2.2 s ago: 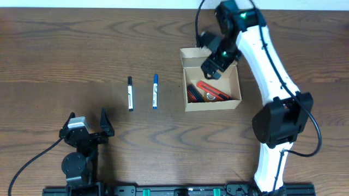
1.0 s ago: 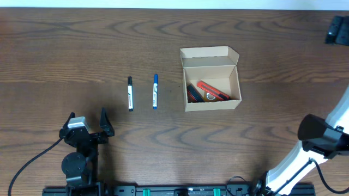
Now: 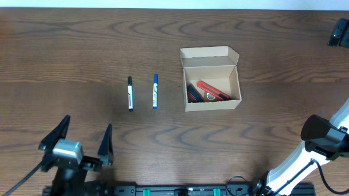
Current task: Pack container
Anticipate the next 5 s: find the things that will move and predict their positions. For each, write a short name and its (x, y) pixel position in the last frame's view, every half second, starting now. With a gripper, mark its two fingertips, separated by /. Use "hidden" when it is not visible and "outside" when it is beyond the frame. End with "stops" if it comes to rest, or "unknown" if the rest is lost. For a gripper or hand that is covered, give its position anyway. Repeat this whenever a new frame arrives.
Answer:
robot's left gripper: (70, 115)/(109, 123) (91, 104)/(120, 108) (94, 75)/(123, 79) (102, 78)/(128, 80) (112, 90)/(136, 90) (115, 93)/(139, 94) (115, 95)/(138, 96) (115, 93)/(138, 95) (115, 94)/(139, 95) (115, 98)/(139, 98) (116, 100)/(139, 100)

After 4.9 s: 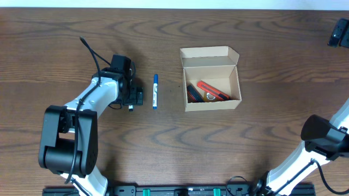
black-capped white marker: (130, 94) (130, 94) (130, 94) (130, 94) (128, 94) (141, 76) (159, 54) (174, 57) (189, 66) (203, 75) (206, 77)
robot's left gripper: (116, 100)/(139, 101) (116, 99)/(139, 98) (117, 98)/(139, 97) (116, 99)/(139, 98) (126, 98)/(129, 98) (129, 98)/(130, 98) (157, 55)/(158, 55) (191, 69)/(192, 69) (199, 80)/(199, 80) (201, 77)/(201, 78) (205, 80)/(206, 80)

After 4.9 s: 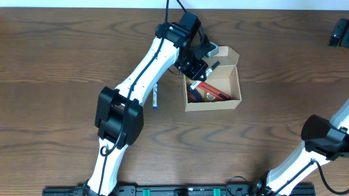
black-capped white marker: (205, 75) (210, 82) (209, 91) (218, 92) stops
robot's left gripper: (204, 78)/(204, 78) (208, 85)/(208, 85) (206, 83)/(209, 86) (203, 81)/(206, 84) (158, 42)/(162, 44) (142, 61)/(152, 63) (158, 67)/(165, 69) (148, 54)/(155, 56) (138, 71)/(147, 73) (139, 83)/(148, 84) (147, 89)/(155, 90)

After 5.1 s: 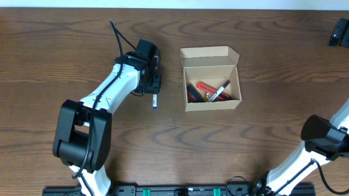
blue-capped white marker: (155, 91) (155, 91) (155, 91) (155, 91) (155, 88) (161, 72) (194, 70) (206, 74) (206, 81) (205, 88) (206, 90)
robot's left gripper: (148, 88)/(156, 89) (152, 91)/(160, 92) (152, 93)/(160, 94) (153, 95)/(158, 96) (154, 96)/(155, 96) (156, 63)/(157, 64) (197, 67)/(197, 67) (204, 81)/(205, 82) (204, 88)/(205, 88) (202, 91)/(205, 92) (201, 90)/(206, 93)

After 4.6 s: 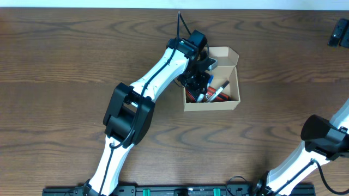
robot's left gripper: (202, 91)/(206, 93) (202, 89)/(206, 92) (201, 51)/(209, 55) (122, 21)/(135, 22) (125, 35)/(131, 35) (143, 52)/(144, 52) (153, 56)/(153, 56) (160, 61)/(160, 61) (170, 68)/(170, 68) (172, 64)/(172, 63) (174, 64)/(174, 63)
robot's right gripper: (335, 39)/outside (335, 39)/outside (335, 39)/outside (337, 31)/outside (314, 7)/(341, 21) (276, 43)/(276, 43) (249, 48)/(249, 48) (241, 52)/(241, 52) (243, 64)/(243, 64) (236, 62)/(236, 62) (235, 62)/(235, 62)

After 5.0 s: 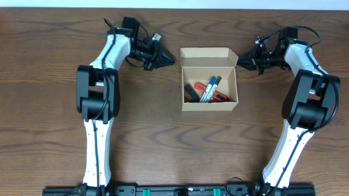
cardboard box with hinged lid: (209, 79) (209, 79) (209, 79) (208, 78) (208, 73) (208, 70) (210, 68) (210, 72) (207, 79) stops
robot's left gripper: (174, 64)/(174, 63) (177, 60)/(177, 60) (178, 60)/(178, 59) (178, 60)/(178, 59) (179, 59)/(179, 59) (182, 50)/(182, 50) (183, 41)/(183, 41) (192, 36)/(192, 36) (176, 49)/(176, 49) (152, 60)/(152, 60) (160, 71)/(161, 71)
robot's right gripper: (235, 62)/(235, 62) (234, 61)/(234, 61) (233, 60)/(233, 60) (230, 64)/(230, 64) (229, 55)/(229, 55) (228, 47)/(228, 47) (231, 45)/(231, 45) (236, 38)/(236, 38) (241, 32)/(241, 32) (251, 51)/(251, 51) (244, 60)/(244, 60)

